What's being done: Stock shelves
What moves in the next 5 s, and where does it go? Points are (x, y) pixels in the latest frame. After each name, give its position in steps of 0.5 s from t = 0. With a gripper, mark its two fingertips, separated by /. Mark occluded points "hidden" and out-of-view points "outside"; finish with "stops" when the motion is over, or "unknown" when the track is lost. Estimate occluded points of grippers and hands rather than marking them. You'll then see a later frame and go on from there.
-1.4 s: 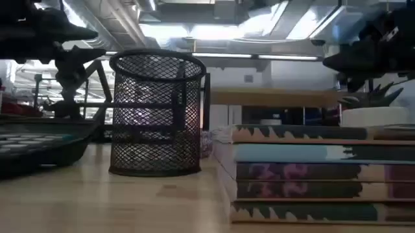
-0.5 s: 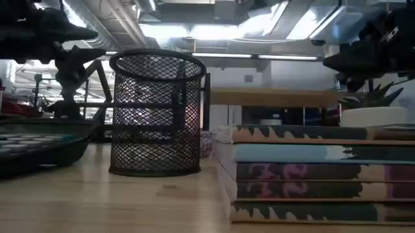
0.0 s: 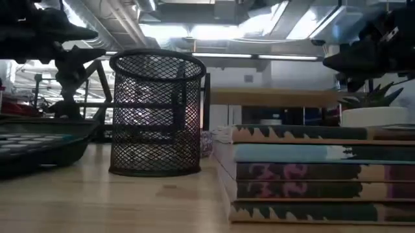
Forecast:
black mesh pen cup: (156, 113) (156, 113) (156, 113) (156, 113) (156, 113) (152, 113) (151, 113) (187, 88) (231, 57) (246, 45) (229, 59)
green and tan notebook: (324, 134) (324, 134) (324, 134) (324, 134) (324, 134) (324, 134) (324, 134) (335, 135) (350, 136) (362, 137) (364, 137)
light blue notebook: (324, 153) (324, 153) (324, 153) (324, 153) (324, 153) (324, 153) (324, 153) (330, 151) (338, 149) (343, 148) (344, 148)
purple floral notebook: (324, 170) (324, 170) (324, 170) (324, 170) (324, 170) (324, 170) (324, 170) (329, 167) (335, 163) (339, 161) (339, 161)
purple floral notebook: (324, 187) (324, 187) (324, 187) (324, 187) (324, 187) (324, 187) (324, 187) (327, 183) (331, 177) (333, 174) (333, 174)
green and tan notebook: (321, 206) (321, 206) (321, 206) (321, 206) (321, 206) (321, 206) (321, 206) (321, 202) (322, 196) (322, 193) (322, 193)
left gripper: (98, 34)/(106, 52) (100, 28)/(107, 45) (101, 21)/(108, 38) (111, 21)/(125, 30) (132, 29)/(166, 21) (141, 70)/(145, 65) (144, 79)/(140, 77) (176, 61)/(172, 61) (217, 38)/(211, 41) (232, 37)/(227, 37) (220, 56)/(216, 55)

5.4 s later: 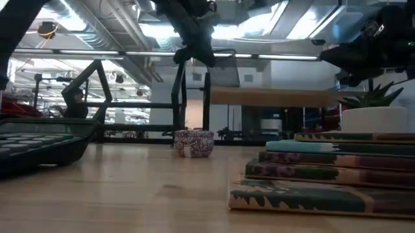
white ribbed holder: hidden hidden hidden hidden hidden hidden hidden hidden (373, 20) (303, 58) (312, 70)
green and tan notebook: (364, 137) (364, 137) (364, 137) (364, 137) (364, 137) (364, 137) (364, 137) (331, 136) (303, 135) stops
left gripper: (215, 66)/(211, 65) (217, 60)/(211, 67) (204, 28)/(196, 36) (187, 3)/(180, 9) (181, 21)/(182, 20) (175, 39)/(184, 30) (174, 31)/(184, 23) (172, 26)/(182, 17) (172, 21)/(181, 11) (177, 18)/(186, 7) (180, 20)/(189, 9)
right gripper: (319, 56)/(336, 76) (318, 56)/(336, 76) (327, 16)/(342, 36) (332, 1)/(344, 10) outside outside outside outside (370, 13)/(379, 9) (307, 58)/(310, 53) (313, 68)/(316, 64)

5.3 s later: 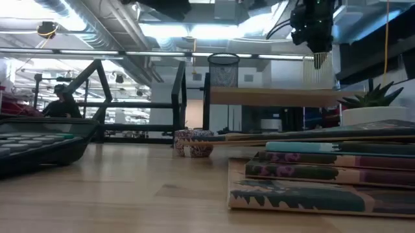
white ribbed holder: (318, 71) (325, 74) (328, 73) (342, 73) (341, 74) (339, 74) (338, 74) (337, 74) (336, 74) (334, 75) (332, 75)
wooden shelf with black frame: (284, 109) (284, 109) (285, 109) (289, 109) (292, 109) (292, 109) (292, 109) (292, 109) (290, 109) (287, 110) (285, 111)
left gripper: (182, 21)/(191, 10) (182, 22)/(191, 11) (182, 23)/(191, 12) (182, 23)/(191, 12) (183, 23)/(192, 12) (194, 37)/(198, 30) (213, 61)/(208, 62) (223, 81)/(214, 86) (220, 96)/(213, 100) (218, 97)/(213, 100) (216, 99)/(212, 101)
right gripper: (317, 69)/(320, 65) (320, 76)/(323, 71) (322, 75)/(323, 68) (337, 76)/(322, 62) (337, 78)/(323, 61) (325, 66)/(321, 46) (306, 44)/(318, 21) (295, 32)/(316, 6) outside outside outside

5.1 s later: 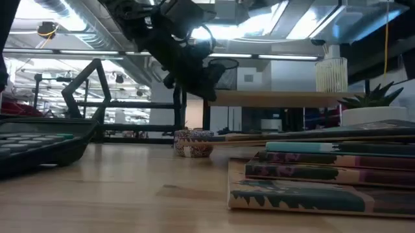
succulent in white pot: (374, 114) (371, 114) (368, 114) (365, 115) (361, 115) (357, 116) (352, 116) (348, 117) (319, 82) (284, 38) (276, 67)
green and tan notebook: (303, 135) (303, 135) (303, 135) (303, 135) (303, 135) (303, 135) (303, 135) (303, 135) (294, 136) (282, 136) (282, 136)
left gripper: (216, 99)/(211, 101) (225, 94)/(220, 97) (234, 89)/(229, 93) (243, 84)/(237, 89) (250, 102)/(245, 106) (257, 120)/(252, 124) stops
right gripper: outside outside outside (402, 120)/(414, 113) (395, 122)/(405, 114) (388, 124)/(397, 115) (380, 125)/(387, 116) (371, 126)/(378, 118) (326, 91)/(343, 88) (272, 47)/(302, 50) (264, 80)/(291, 80)

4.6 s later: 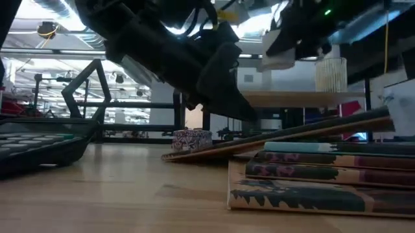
succulent in white pot: (279, 46) (275, 72) stops
purple patterned tin: (192, 143) (192, 143) (192, 143) (192, 143) (192, 143) (192, 143) (192, 143) (189, 139) (185, 137) (185, 141) (183, 142)
left gripper: (257, 118)/(252, 122) (255, 117)/(250, 121) (255, 117)/(250, 121) (236, 90)/(231, 94) (216, 62)/(211, 66) (207, 60)/(202, 64) (202, 106)/(198, 107) (198, 138)/(194, 135) (199, 144)/(195, 140) (194, 140)/(200, 133) (189, 137)/(194, 132)
right gripper: (267, 54)/(296, 58) (264, 87)/(290, 85) (263, 88)/(289, 85) outside outside outside outside outside outside outside outside

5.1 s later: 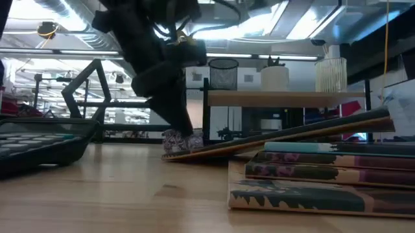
purple patterned tin: (183, 142) (186, 141) (189, 140) (192, 143) (195, 143) (197, 143) (195, 143) (219, 116) (255, 101) (247, 129) (238, 132)
left gripper: (187, 137)/(193, 133) (192, 137)/(196, 133) (196, 137)/(200, 133) (213, 114)/(217, 110) (202, 128)/(206, 125) (200, 144)/(204, 139) (201, 148)/(205, 143) (228, 118)/(217, 116) (269, 101)/(240, 100) (261, 131)/(235, 126) (253, 135)/(228, 127)

